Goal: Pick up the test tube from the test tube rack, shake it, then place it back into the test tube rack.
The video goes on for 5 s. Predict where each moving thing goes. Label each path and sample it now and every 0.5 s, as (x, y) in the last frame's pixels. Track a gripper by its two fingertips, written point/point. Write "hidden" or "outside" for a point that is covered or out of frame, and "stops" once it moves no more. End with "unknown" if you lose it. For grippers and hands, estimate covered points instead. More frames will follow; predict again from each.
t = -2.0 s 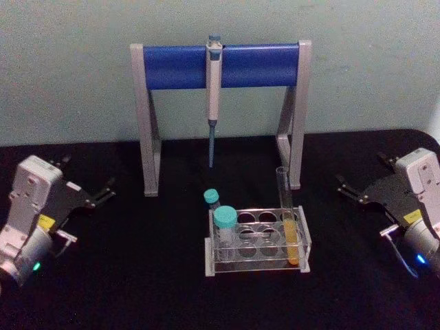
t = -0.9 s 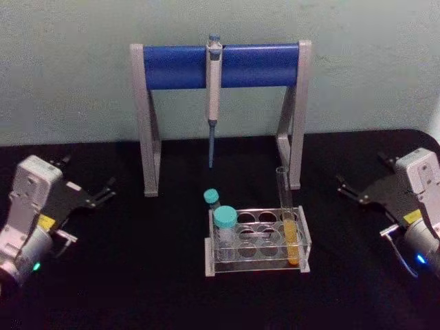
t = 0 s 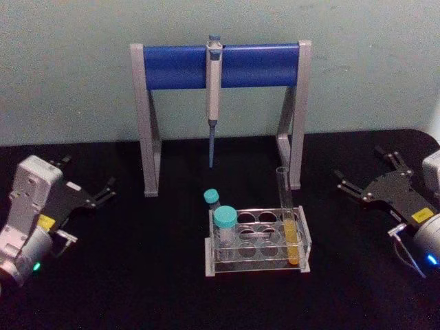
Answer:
robot's right gripper: (338, 172)/(377, 149) (321, 191)/(354, 162) (308, 203)/(336, 171) (288, 198)/(311, 167) (273, 203)/(295, 172) (269, 200)/(290, 169) (267, 201)/(288, 170) (268, 201)/(288, 170) (270, 194)/(283, 175) (276, 189)/(281, 181) (276, 189)/(281, 181)

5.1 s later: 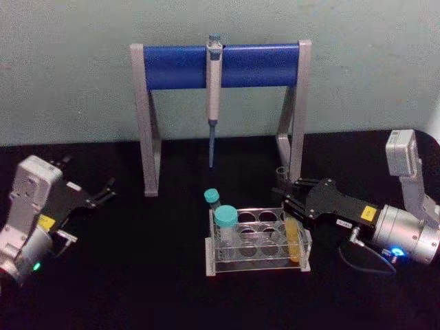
glass test tube with orange liquid: (288, 214) (290, 204) (294, 181) (293, 158) (287, 149) (285, 155) (291, 171) (291, 165) (281, 171) (294, 172) (292, 161)
robot's right gripper: (276, 189)/(281, 181) (277, 181)/(282, 173) (287, 156)/(292, 147) (288, 130)/(294, 121) (283, 122)/(289, 113) (276, 125)/(282, 117) (282, 148)/(286, 139) (291, 137)/(296, 129) (273, 144)/(278, 135) (291, 148)/(295, 139) (286, 133)/(291, 124)

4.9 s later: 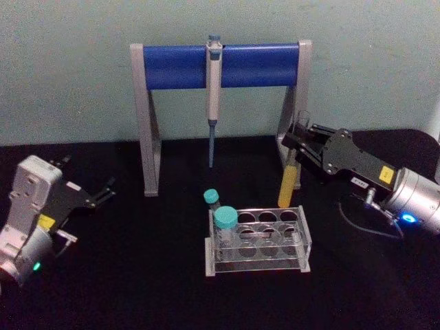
glass test tube with orange liquid: (294, 159) (283, 170) (302, 175) (304, 160) (293, 166) (299, 174) (297, 176) (295, 181) (294, 191) (293, 202) (292, 208)
robot's right gripper: (289, 133)/(294, 125) (280, 142)/(284, 133) (297, 148)/(301, 140) (298, 132)/(303, 124) (285, 140)/(290, 131) (296, 145)/(300, 137) (293, 145)/(297, 137) (289, 155)/(293, 146) (288, 166)/(293, 157) (284, 176)/(289, 168) (283, 181)/(288, 174)

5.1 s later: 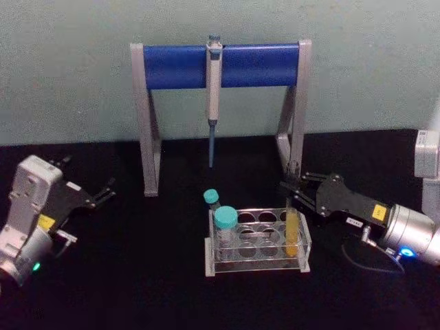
robot's right gripper: (283, 183)/(287, 175) (280, 190)/(285, 182) (280, 192)/(284, 184) (280, 192)/(284, 184) (280, 192)/(284, 184) (275, 197)/(286, 178) (273, 204)/(290, 173) (273, 204)/(290, 173) (277, 182)/(298, 150) (312, 129)/(345, 103) (335, 154)/(374, 141)

